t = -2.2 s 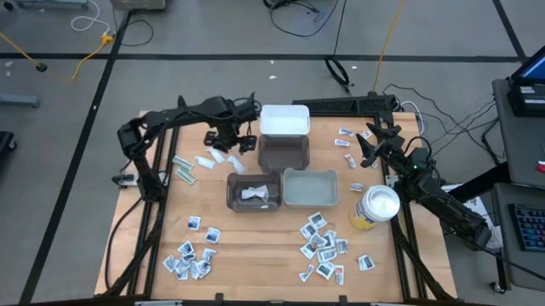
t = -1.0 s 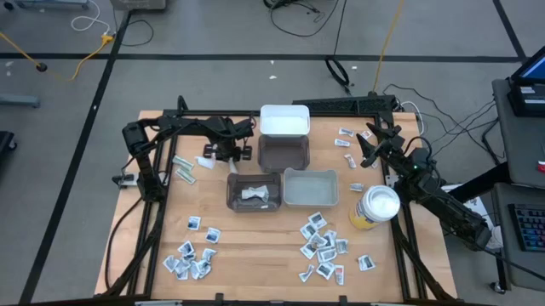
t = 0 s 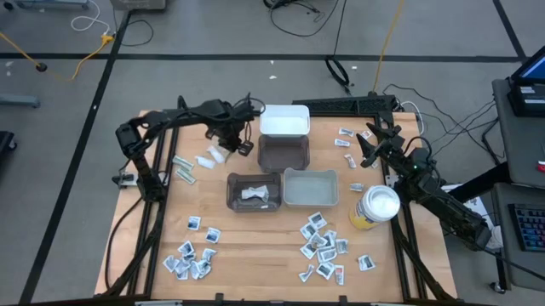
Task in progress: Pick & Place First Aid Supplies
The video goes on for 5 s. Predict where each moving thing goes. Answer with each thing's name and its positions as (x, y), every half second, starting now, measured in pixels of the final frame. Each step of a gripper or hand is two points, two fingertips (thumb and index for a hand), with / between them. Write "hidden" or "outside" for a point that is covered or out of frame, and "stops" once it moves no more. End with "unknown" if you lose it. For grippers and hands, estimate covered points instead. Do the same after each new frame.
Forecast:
white bandage packet: (227, 156) (224, 152) (225, 164) (237, 177) (249, 183) (251, 191) stops
robot's left gripper: (234, 151)/(234, 151) (234, 151)/(234, 151) (234, 167)/(234, 167) (242, 178)/(242, 178) (258, 179)/(258, 179) (257, 191)/(257, 191) (260, 192)/(260, 194) (258, 187)/(259, 200) (254, 172)/(261, 184) (240, 167)/(254, 171) (231, 146)/(245, 148)

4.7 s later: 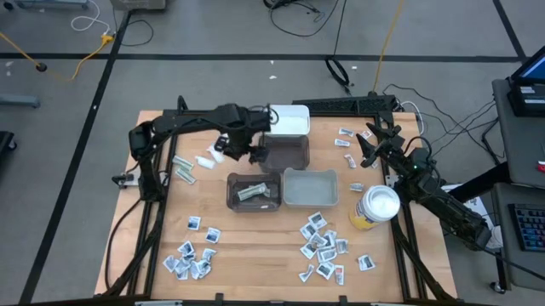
human hand: outside outside outside (170, 304)/(158, 303) (181, 304)/(170, 304) (181, 304)/(170, 304) outside outside outside outside outside
robot's left gripper: (238, 160)/(252, 163) (226, 138)/(240, 139) (214, 126)/(227, 125) (217, 142)/(230, 142) (218, 148)/(231, 149) (222, 148)/(226, 148) (224, 142)/(224, 142) (215, 141)/(215, 141) (207, 148)/(207, 148) (232, 158)/(232, 158) (244, 178)/(244, 178)

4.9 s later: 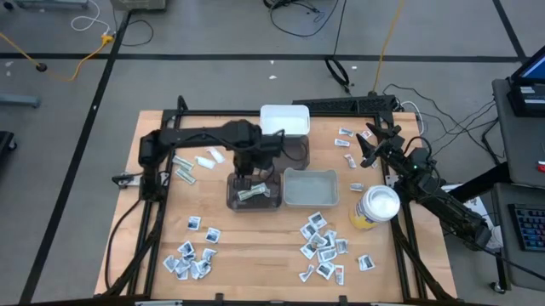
robot's left gripper: (244, 173)/(244, 173) (245, 193)/(245, 193) (245, 192)/(245, 194) (244, 185)/(245, 198) (241, 176)/(244, 191) (224, 161)/(237, 167) (217, 147)/(232, 149) (219, 128)/(233, 128) (218, 132)/(232, 132) (224, 137)/(238, 137) (225, 140)/(231, 140)

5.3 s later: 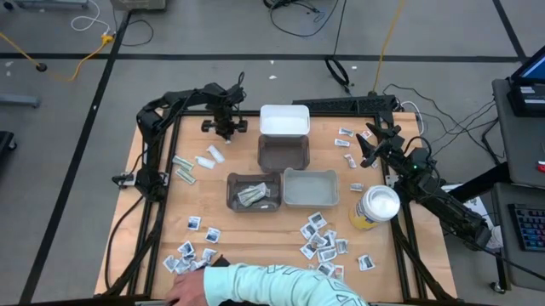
white bandage packet: (227, 134) hidden hidden hidden hidden (254, 192) stops
robot's left gripper: (229, 141)/(229, 141) (219, 136)/(219, 136) (219, 146)/(219, 146) (236, 170)/(236, 170) (246, 189)/(246, 189) (249, 196)/(249, 196) (250, 189)/(249, 195) (252, 177)/(253, 189) (240, 169)/(251, 175) (236, 156)/(250, 157) (215, 155)/(228, 153)

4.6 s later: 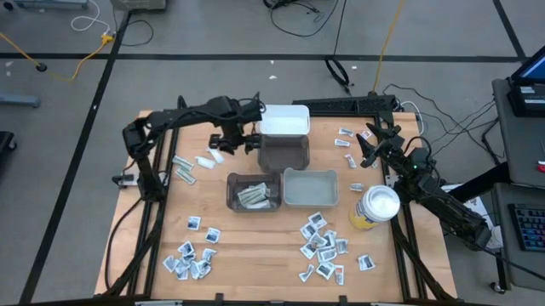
robot's left gripper: (233, 154)/(247, 154) (211, 156)/(224, 153) (208, 156)/(220, 152) (212, 158)/(224, 155) (218, 156)/(226, 154) (222, 155)/(222, 155) (217, 152)/(217, 152) (218, 152)/(218, 152) (237, 169)/(237, 169) (250, 180)/(250, 180) (251, 189)/(251, 189)

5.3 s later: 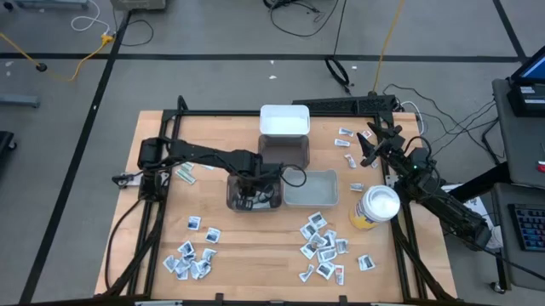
robot's left gripper: (251, 192)/(250, 192) (254, 185)/(253, 195) (254, 174)/(254, 190) (244, 161)/(251, 175) (218, 163)/(225, 176) (197, 150)/(208, 159) (194, 152)/(207, 158) (200, 159)/(212, 165) (202, 160)/(209, 164) (208, 162)/(208, 162) (206, 159)/(207, 159)

